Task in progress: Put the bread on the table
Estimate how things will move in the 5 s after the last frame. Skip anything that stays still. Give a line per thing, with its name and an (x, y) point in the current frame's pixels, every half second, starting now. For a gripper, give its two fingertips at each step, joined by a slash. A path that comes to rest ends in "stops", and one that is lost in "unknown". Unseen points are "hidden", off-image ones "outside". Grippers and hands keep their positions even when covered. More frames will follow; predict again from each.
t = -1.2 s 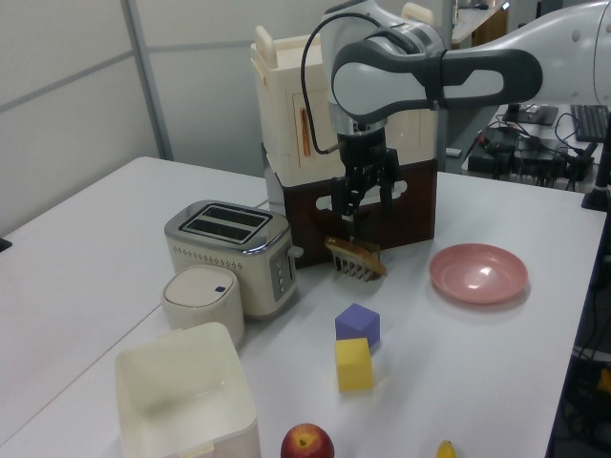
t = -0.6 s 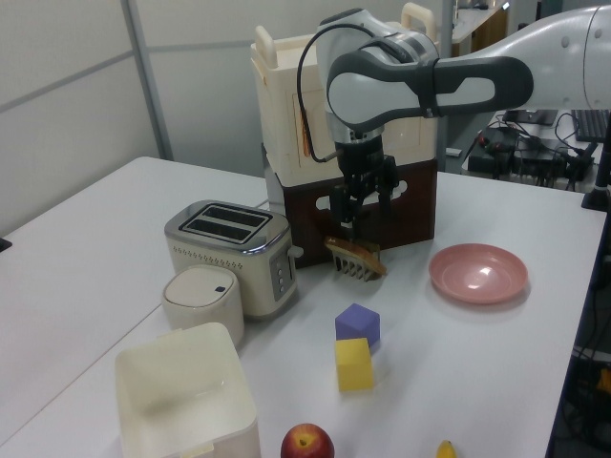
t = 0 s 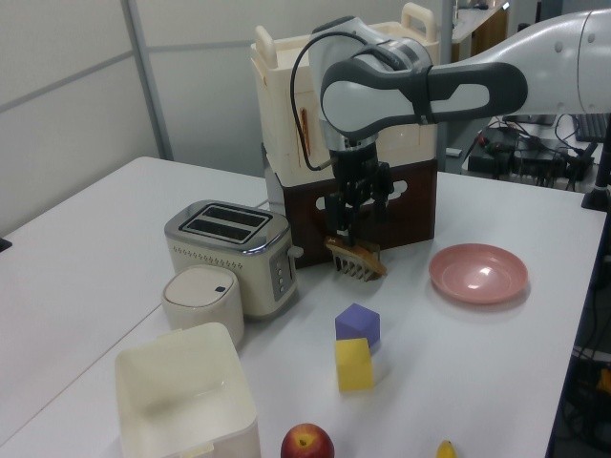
gripper: (382, 222)/(352, 245) (382, 224)/(351, 248) (381, 225)/(351, 249) (378, 232)/(348, 256) (369, 243)/(341, 269) (323, 311)/(292, 350) (316, 409)/outside outside outside outside (277, 433)/(270, 440)

